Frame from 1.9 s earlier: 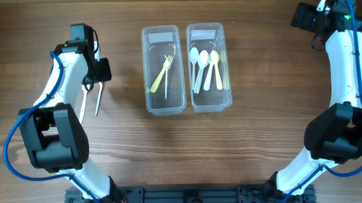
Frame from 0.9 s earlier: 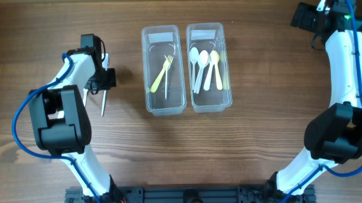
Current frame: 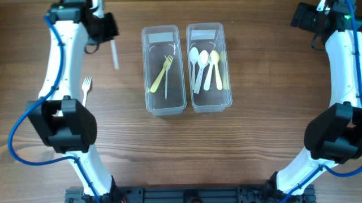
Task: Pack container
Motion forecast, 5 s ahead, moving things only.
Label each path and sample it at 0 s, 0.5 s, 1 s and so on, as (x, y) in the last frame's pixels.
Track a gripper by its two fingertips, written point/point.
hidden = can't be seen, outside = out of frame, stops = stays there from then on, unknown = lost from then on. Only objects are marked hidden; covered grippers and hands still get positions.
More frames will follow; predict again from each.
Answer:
white plastic fork: (113, 45) (148, 56) (159, 69) (157, 75) stops
white plastic fork: (84, 99) hidden hidden hidden (84, 99) (84, 99) (84, 99) (84, 99) (87, 97) (97, 91) (132, 74)
robot's left gripper: (113, 33)/(114, 33) (155, 45)/(155, 45) (155, 56)/(167, 53) (90, 53)/(106, 49) (68, 72)/(85, 67) (78, 85)/(94, 82) (75, 90)/(90, 87) (80, 93)/(95, 91) (88, 93)/(89, 93) (79, 74)/(79, 74) (110, 38)/(110, 38)

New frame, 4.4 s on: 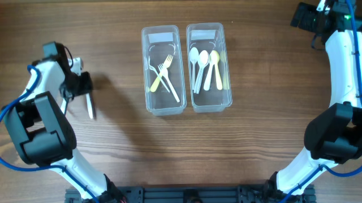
white plastic fork: (88, 96) (122, 79) (157, 62) (164, 69) (165, 83) stops
light blue plastic fork: (64, 104) (64, 104) (64, 104) (64, 104) (64, 104) (64, 104) (64, 104) (64, 104) (65, 104) (66, 100) (64, 77)
robot's left gripper: (86, 88)/(86, 88) (91, 39)/(91, 39) (157, 46)/(157, 46) (161, 57)/(171, 56) (96, 59)/(113, 56) (39, 74)/(58, 70) (51, 97)/(66, 95) (54, 99)/(71, 98) (62, 102)/(76, 102) (69, 102)/(71, 102) (53, 70)/(53, 70)

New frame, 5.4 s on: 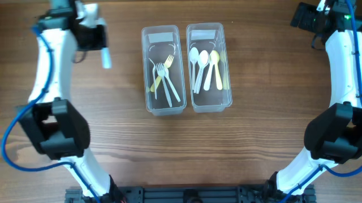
light blue plastic fork: (104, 43) (134, 51) (164, 59) (169, 73) (172, 81) stops
robot's left gripper: (104, 41)/(105, 41) (162, 49)/(162, 49) (159, 56)/(170, 55) (143, 49)/(169, 44) (46, 27)/(69, 8) (34, 30)/(56, 10) stops
robot's right gripper: (299, 15)/(329, 22) (299, 15)/(329, 22) (299, 15)/(329, 22) (299, 15)/(329, 22) (299, 15)/(329, 22) (299, 15)/(329, 22) (298, 15)/(328, 22) outside outside (312, 73)/(342, 84) (286, 92)/(314, 98)

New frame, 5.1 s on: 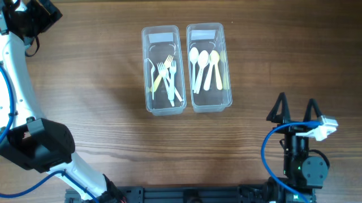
robot's left gripper: (34, 30)/(56, 10) (34, 30)/(56, 10) (34, 30)/(56, 10) (34, 30)/(56, 10) (34, 30)/(56, 10) (34, 30)/(56, 10) (28, 29)/(51, 8) outside (16, 96)/(49, 78) (68, 106)/(96, 98) (81, 111)/(106, 104)
robot's right gripper: (283, 93)/(311, 99) (268, 98)/(298, 98) (262, 102)/(293, 100) (257, 105)/(289, 100) stops

